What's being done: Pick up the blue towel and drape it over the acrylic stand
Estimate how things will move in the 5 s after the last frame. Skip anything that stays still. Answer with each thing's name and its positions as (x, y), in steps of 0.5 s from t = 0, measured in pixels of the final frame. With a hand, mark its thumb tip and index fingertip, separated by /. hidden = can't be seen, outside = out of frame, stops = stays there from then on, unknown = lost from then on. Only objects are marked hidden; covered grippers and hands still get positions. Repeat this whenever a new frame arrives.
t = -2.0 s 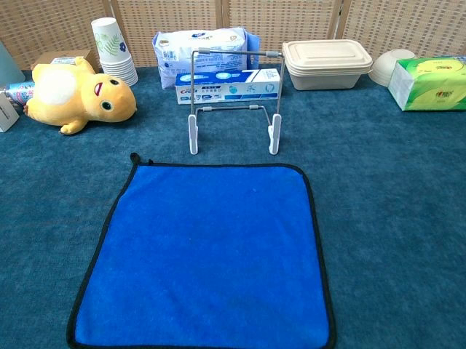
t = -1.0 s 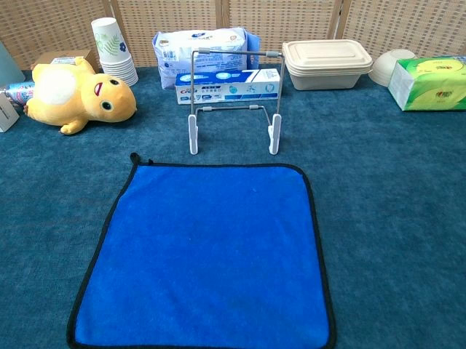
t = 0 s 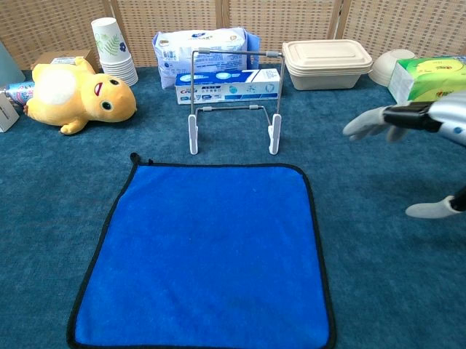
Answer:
blue towel: (208, 254) (208, 254) (208, 254) (208, 254) (208, 254) (207, 254) (204, 255) (200, 255) (197, 256) stops
right robot hand: (408, 212)/(345, 132) (364, 222)/(297, 158) (335, 229)/(267, 175) (325, 233)/(258, 184) (318, 236)/(250, 188) (308, 237)/(240, 191) (295, 234)/(229, 193) (277, 226)/(225, 199) (264, 219)/(234, 213) (259, 217)/(244, 221) (258, 216)/(244, 220)

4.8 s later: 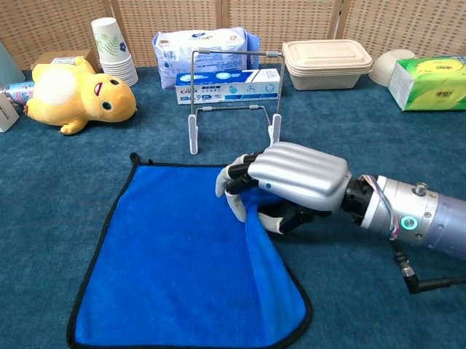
left robot hand: outside (0, 217)/(53, 161) (28, 226)/(81, 175) (60, 233)/(111, 186) (82, 236)/(130, 190) (94, 238)/(141, 193) (103, 236)/(148, 193) (111, 230)/(153, 192) (125, 228)/(165, 198) (140, 228)/(177, 201) (140, 214)/(169, 206)
right robot hand: (257, 216)/(242, 220) (260, 217)/(246, 220) (264, 218)/(250, 222) (265, 220)/(252, 224) (266, 219)/(253, 224) (267, 218)/(255, 223) (270, 217)/(257, 221) (272, 215)/(259, 219) (274, 209)/(260, 212) (277, 202)/(262, 206) (279, 199)/(263, 202)

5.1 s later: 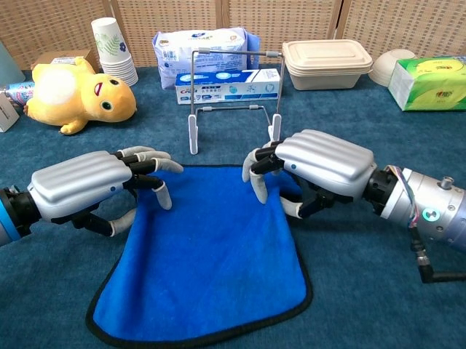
blue towel: (204, 251) (201, 249) (197, 234) (198, 171) (197, 60) (199, 20) (207, 25) (212, 45) (214, 61) (214, 68) (225, 69)
left robot hand: (140, 212)/(167, 207) (128, 207)/(144, 212) (113, 184)/(128, 191) (99, 140)/(119, 146) outside outside outside outside (140, 2)/(153, 0) (139, 6)/(151, 1) (147, 11)/(159, 4)
right robot hand: (279, 198)/(264, 201) (273, 203)/(258, 206) (271, 184)/(252, 183) (275, 136)/(253, 130) outside outside outside outside (280, 10)/(267, 5) (281, 20)/(268, 15) (293, 20)/(279, 14)

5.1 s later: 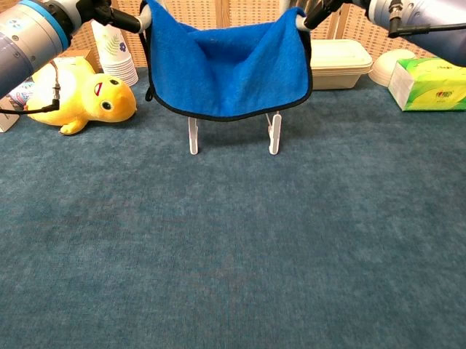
blue towel: (228, 68) (235, 65) (234, 67) (228, 73) (224, 78) (218, 79) (218, 84) (223, 91) (232, 93) stops
left robot hand: (150, 12)/(162, 5) (156, 10)/(168, 4) (154, 14)/(165, 6) (149, 21)/(158, 12) (135, 28)/(159, 7) (122, 33)/(147, 0) (120, 48)/(141, 0) (118, 60)/(142, 7) (103, 59)/(131, 7) (82, 49)/(105, 0) (43, 38)/(65, 0)
right robot hand: (296, 19)/(282, 13) (304, 15)/(290, 9) (304, 18)/(290, 11) (303, 28)/(289, 21) (307, 46)/(291, 30) (306, 59)/(285, 30) (310, 63)/(287, 31) (316, 67)/(288, 33) (331, 71)/(295, 37) (351, 75)/(306, 36) (384, 72)/(340, 30)

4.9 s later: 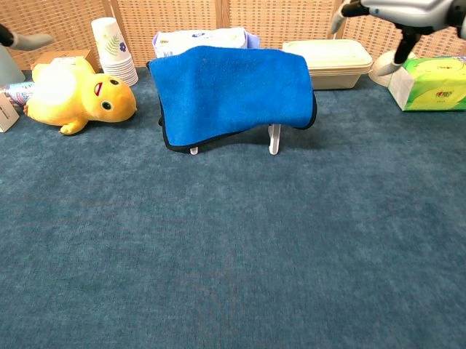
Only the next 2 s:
left robot hand: (52, 39)/(75, 0) (3, 32)/(25, 0) outside outside outside
right robot hand: (379, 73)/(333, 31) (406, 67)/(366, 23) (453, 57)/(430, 4) outside outside

